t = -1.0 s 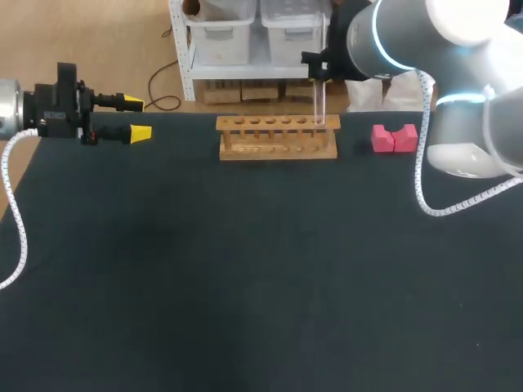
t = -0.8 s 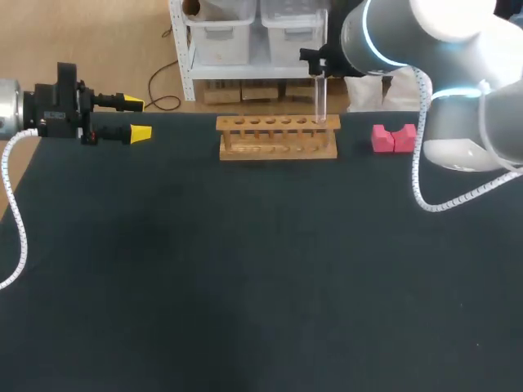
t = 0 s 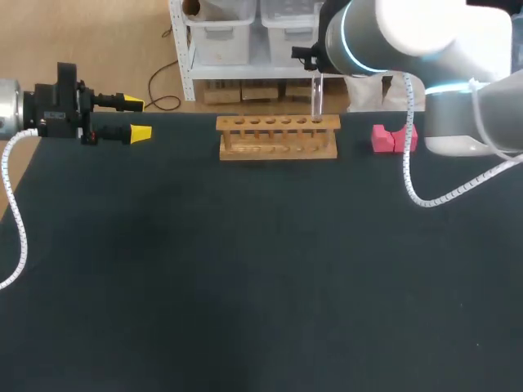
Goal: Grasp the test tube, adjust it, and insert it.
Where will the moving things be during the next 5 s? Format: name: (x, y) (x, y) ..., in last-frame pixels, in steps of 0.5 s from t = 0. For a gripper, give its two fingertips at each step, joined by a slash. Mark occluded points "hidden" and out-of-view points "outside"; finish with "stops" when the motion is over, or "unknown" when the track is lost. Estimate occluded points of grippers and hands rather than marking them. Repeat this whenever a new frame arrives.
clear glass test tube: (318, 62) (322, 56) (323, 53) (322, 52) (322, 53) (321, 55) (315, 66) (320, 65) (321, 64) (313, 73) (310, 77)
robot's right gripper: (313, 66)/(324, 67) (318, 63)/(328, 63) (319, 59)/(329, 60) (318, 55)/(329, 55) (317, 53)/(327, 54) (317, 55)/(327, 56) (308, 64)/(318, 65) (318, 59)/(328, 61) (317, 60)/(327, 61) (306, 72)/(317, 73) (306, 77)/(317, 77)

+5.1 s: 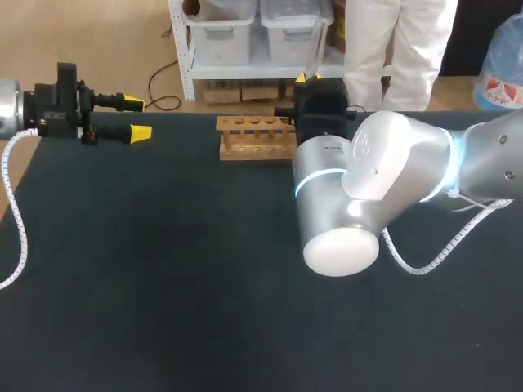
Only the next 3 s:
clear glass test tube: (310, 78) (310, 77) (310, 78) (308, 83) (306, 91) (304, 100) (302, 105)
robot's right gripper: (305, 77)/(316, 78) (305, 75)/(316, 76) (306, 76)/(316, 77) (304, 81)/(314, 82) (301, 91)/(311, 91) (298, 102)/(308, 102) (296, 107)/(306, 107)

